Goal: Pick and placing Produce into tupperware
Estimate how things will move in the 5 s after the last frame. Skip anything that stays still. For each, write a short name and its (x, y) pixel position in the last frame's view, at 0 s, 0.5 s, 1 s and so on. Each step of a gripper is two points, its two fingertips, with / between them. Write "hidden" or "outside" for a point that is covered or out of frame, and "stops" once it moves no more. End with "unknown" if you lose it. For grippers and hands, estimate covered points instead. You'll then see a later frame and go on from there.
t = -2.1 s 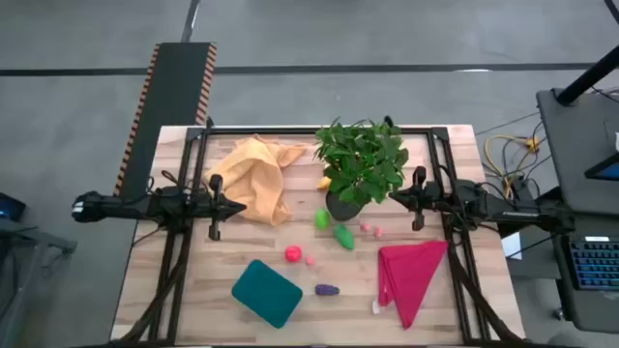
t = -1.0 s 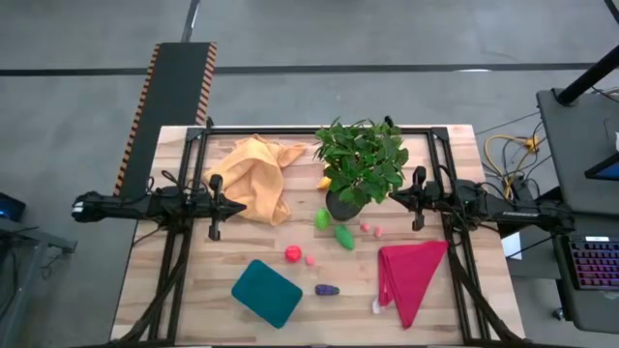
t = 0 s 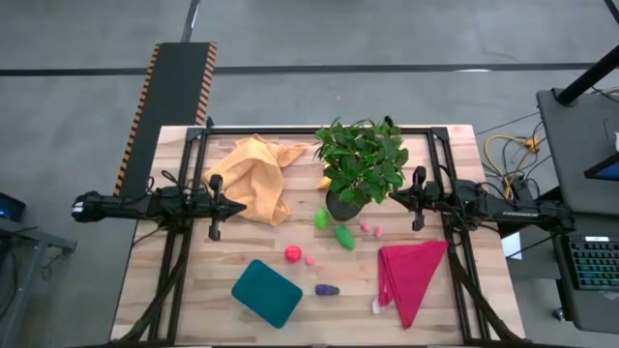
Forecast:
robot's left gripper: (245, 207)/(245, 207) (245, 207)/(245, 207) (245, 207)/(245, 207) (244, 205)/(244, 205) (243, 203)/(243, 203) (245, 176)/(248, 185) (256, 162)/(260, 172) stops
robot's right gripper: (388, 195)/(388, 195) (388, 195)/(388, 195) (388, 195)/(388, 195) (388, 194)/(388, 194) (391, 189)/(391, 189) (393, 183)/(393, 172) (390, 172)/(395, 163) (398, 174)/(404, 167) (405, 176)/(408, 170) (398, 178)/(403, 173) (392, 188)/(397, 183)

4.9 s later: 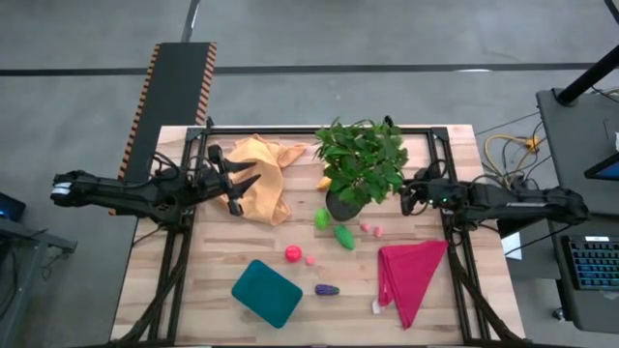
small yellow toy corn: (389, 192) (389, 192) hidden hidden hidden hidden hidden hidden (373, 207) (367, 242) (353, 276)
robot's left gripper: (251, 160)/(255, 170) (254, 162)/(257, 171) (259, 165)/(263, 175) stops
robot's right gripper: (393, 187)/(398, 182) (387, 193)/(392, 188) (384, 198)/(391, 190) (379, 199)/(386, 191) (378, 197)/(385, 190) (381, 195)/(382, 193) (380, 195)/(380, 195) (375, 199)/(375, 199) (375, 206)/(375, 206) (377, 240)/(377, 240) (356, 279)/(356, 279)

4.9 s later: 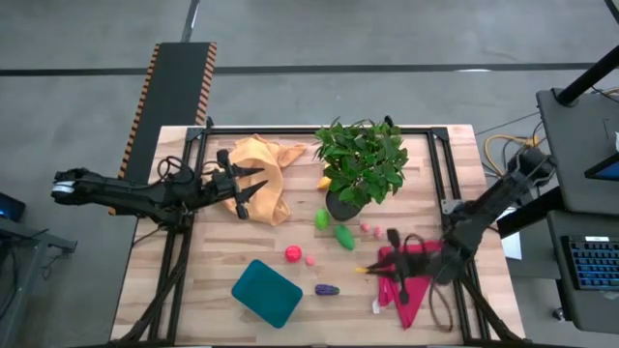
small yellow toy corn: (363, 270) (314, 301) (268, 307) (274, 301) (279, 295) (286, 293) stops
robot's left gripper: (260, 166)/(263, 176) (255, 163)/(258, 173) (244, 161)/(247, 171) (238, 162)/(242, 172) stops
robot's right gripper: (364, 272)/(364, 272) (318, 302)/(318, 302) (274, 308)/(274, 308) (281, 301)/(281, 301) (286, 295)/(286, 295) (290, 282)/(292, 275) (335, 291)/(337, 285) (360, 280)/(367, 268) (352, 287)/(357, 274) (362, 280)/(365, 269) (375, 249)/(382, 240)

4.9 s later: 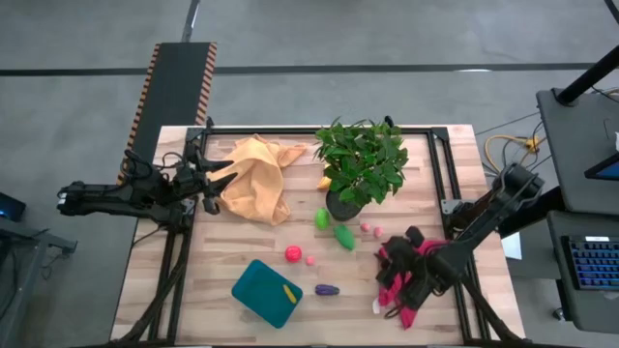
small pink toy fruit: (378, 232) hidden hidden hidden hidden hidden (370, 230) (366, 243) (358, 265) (350, 283) (334, 300)
robot's right gripper: (375, 253)/(381, 244) (373, 232)/(384, 224) (373, 226)/(385, 222) (374, 230)/(386, 226) (374, 231)/(385, 228) (378, 231)/(382, 229) (371, 230)/(375, 228) (363, 236)/(366, 233) (357, 266)/(358, 262) (347, 287)/(348, 282) (330, 303)/(330, 298)

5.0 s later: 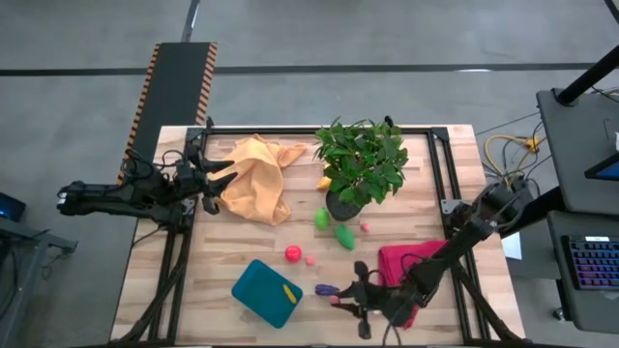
small pink toy fruit: (334, 300) (310, 296) (291, 294) stops
robot's right gripper: (330, 303)/(330, 298) (297, 298)/(297, 293) (289, 297)/(290, 292) (289, 296)/(290, 292) (291, 296)/(292, 292) (291, 296)/(292, 292) (290, 297)/(292, 289) (286, 294)/(288, 286) (313, 279)/(315, 273) (354, 282)/(356, 277) (363, 270)/(363, 266)

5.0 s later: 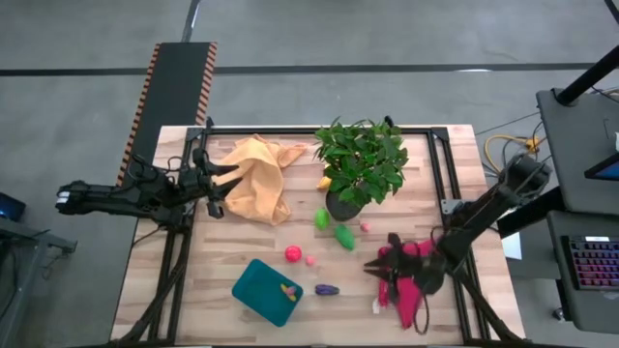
small pink toy fruit: (365, 227) (365, 227) (365, 227) (364, 227) (363, 229) (362, 230) (352, 236) (338, 247) (320, 264) (303, 281) (293, 291)
robot's right gripper: (363, 270)/(363, 266) (362, 240)/(366, 232) (361, 236)/(369, 224) (361, 233)/(369, 224) (363, 231)/(368, 225) (361, 232)/(363, 230) (349, 234)/(350, 231) (340, 255)/(340, 252) (331, 271)/(331, 268) (304, 294)/(304, 291) (291, 295)/(291, 292)

